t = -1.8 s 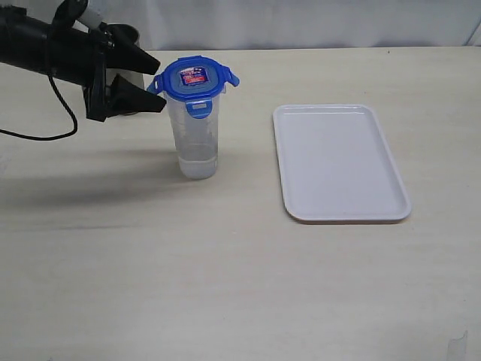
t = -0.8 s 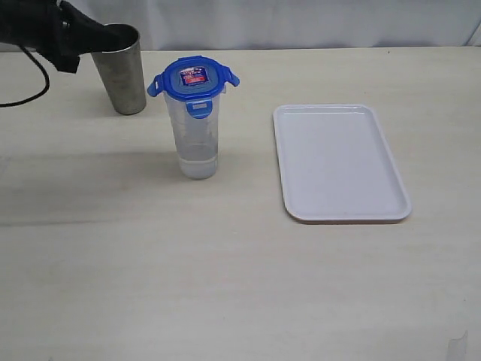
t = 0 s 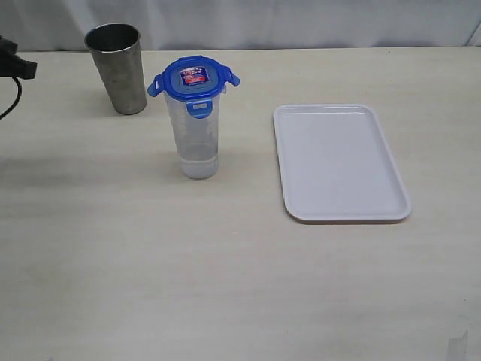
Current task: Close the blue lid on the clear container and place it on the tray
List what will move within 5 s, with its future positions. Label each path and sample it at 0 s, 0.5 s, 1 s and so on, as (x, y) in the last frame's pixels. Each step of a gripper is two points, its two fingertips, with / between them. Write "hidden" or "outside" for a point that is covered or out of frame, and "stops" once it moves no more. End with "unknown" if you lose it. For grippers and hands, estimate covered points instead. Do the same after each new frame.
robot's left gripper: (7, 47)/(7, 47) outside (69, 66)/(69, 66) (93, 70)/(93, 70) (117, 75)/(117, 75) (120, 76)/(120, 76) (138, 74)/(138, 74) (148, 85)/(148, 85) (144, 80)/(144, 80) (149, 101)/(149, 101) (153, 103)/(153, 103)
robot's right gripper: outside outside (358, 36)/(362, 34) (278, 55)/(280, 53) (228, 71)/(230, 70) (238, 76)/(240, 74) (249, 62)/(252, 60) (244, 63)/(247, 62) (238, 66)/(240, 64) (247, 76)/(248, 73) (243, 63)/(244, 60)

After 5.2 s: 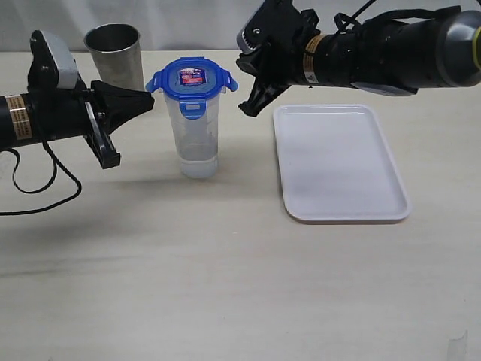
robot's left gripper: (153, 102)/(153, 102) (153, 101)/(153, 101) (153, 100)/(153, 100) (154, 99)/(154, 99) (154, 98)/(154, 98) (153, 95)/(153, 95) (144, 84)/(144, 84) (138, 53)/(138, 53) (147, 61)/(147, 61) (152, 64)/(152, 64) (154, 67)/(154, 67)
robot's right gripper: (240, 64)/(241, 62) (241, 71)/(242, 68) (243, 71)/(245, 69) (234, 80)/(235, 78) (234, 84)/(235, 82) (255, 69)/(257, 67) (273, 22)/(275, 20) (227, 74)/(229, 71) (220, 121)/(221, 119) (226, 113)/(228, 110) (217, 125)/(218, 122)

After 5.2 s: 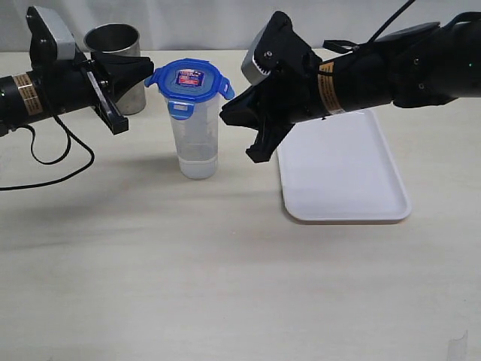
robot's left gripper: (154, 67)/(154, 67) (154, 67)/(154, 67) (155, 68)/(155, 68) (148, 68)/(148, 68) (141, 70)/(141, 70) (138, 91)/(138, 91) (137, 98)/(137, 98) (141, 96)/(141, 96) (126, 106)/(126, 106) (159, 117)/(182, 154) (193, 105)/(220, 146)
robot's right gripper: (221, 120)/(222, 118) (225, 110)/(226, 108) (228, 108)/(230, 106) (231, 100)/(232, 97) outside (300, 9)/(303, 7) (197, 59)/(199, 57) (189, 82)/(191, 81) stops

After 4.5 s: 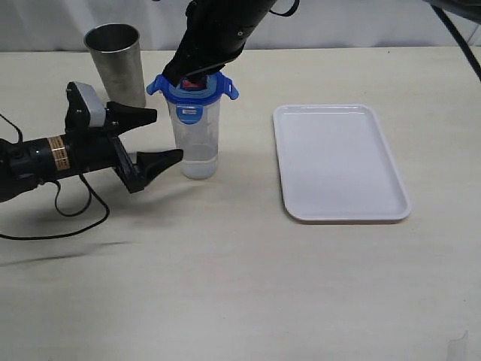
robot's left gripper: (159, 117)/(182, 154) (193, 105)/(220, 146) (198, 105)/(226, 143) (199, 107)/(226, 142) (205, 112)/(226, 143) (206, 113)/(226, 143) (206, 114)/(226, 143) (205, 113)/(226, 142) (203, 111)/(225, 139) (206, 113)/(227, 143) (209, 116)/(228, 147)
robot's right gripper: (189, 83)/(191, 81) (189, 83)/(191, 81) (189, 83)/(191, 81) (189, 83)/(191, 81) (189, 84)/(194, 79) (175, 122)/(177, 91) (186, 131)/(190, 97) (190, 126)/(190, 94) (190, 127)/(187, 99) (186, 131)/(194, 90) (152, 95)/(172, 61)

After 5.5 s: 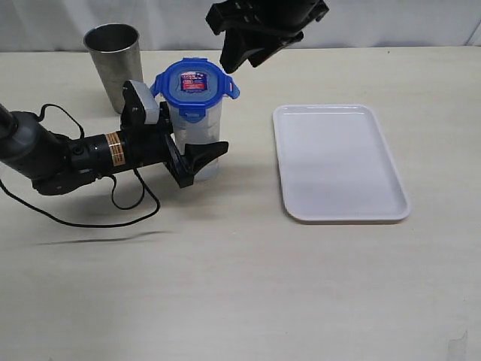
clear plastic container: (197, 126) (197, 126) (192, 125) (183, 122) (186, 126) (189, 138) (189, 139) (188, 142) (186, 144) (183, 137) (184, 132)
blue snap-lock lid: (194, 86) (194, 86) (187, 84) (177, 81) (181, 93) (187, 118) (187, 122) (186, 128) (183, 132) (184, 120) (200, 98)
robot's left gripper: (209, 116)/(228, 146) (209, 116)/(228, 146) (205, 114)/(225, 143) (199, 111)/(221, 139) (200, 113)/(217, 146) (206, 122)/(215, 165) (207, 124)/(215, 168) (208, 125)/(215, 169) (208, 127)/(214, 173) (200, 119)/(213, 157) (192, 118)/(207, 149)
robot's right gripper: (222, 75)/(251, 69) (214, 92)/(244, 90) (194, 101)/(222, 103) (177, 105)/(203, 111) (192, 110)/(218, 108) (190, 84)/(215, 62) (190, 128)/(203, 89) (188, 140)/(200, 106) (185, 153)/(195, 125) (186, 118)/(198, 96) (229, 114)/(240, 95)

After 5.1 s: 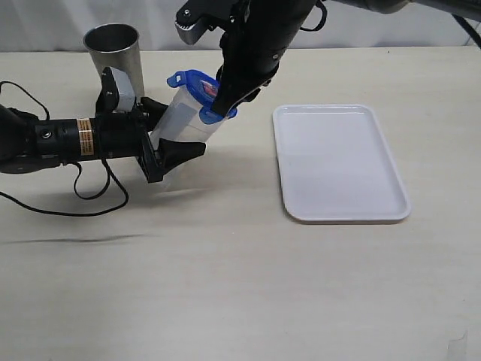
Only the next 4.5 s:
blue snap-lock lid: (204, 93) (187, 92) (178, 93) (186, 95) (191, 93) (194, 92) (197, 90) stops
robot's left gripper: (193, 118)/(207, 149) (194, 112)/(208, 143) (194, 110)/(208, 140) (203, 114)/(216, 146) (202, 117)/(215, 148) (200, 117)/(213, 148) (200, 114)/(214, 144) stops
robot's right gripper: (226, 113)/(237, 94) (184, 100)/(200, 82) (164, 36)/(197, 26) (187, 92)/(201, 83) (226, 94)/(237, 87) (229, 100)/(239, 92) (221, 87)/(243, 72) (159, 95)/(188, 74) (159, 99)/(184, 79) (156, 101)/(176, 78)

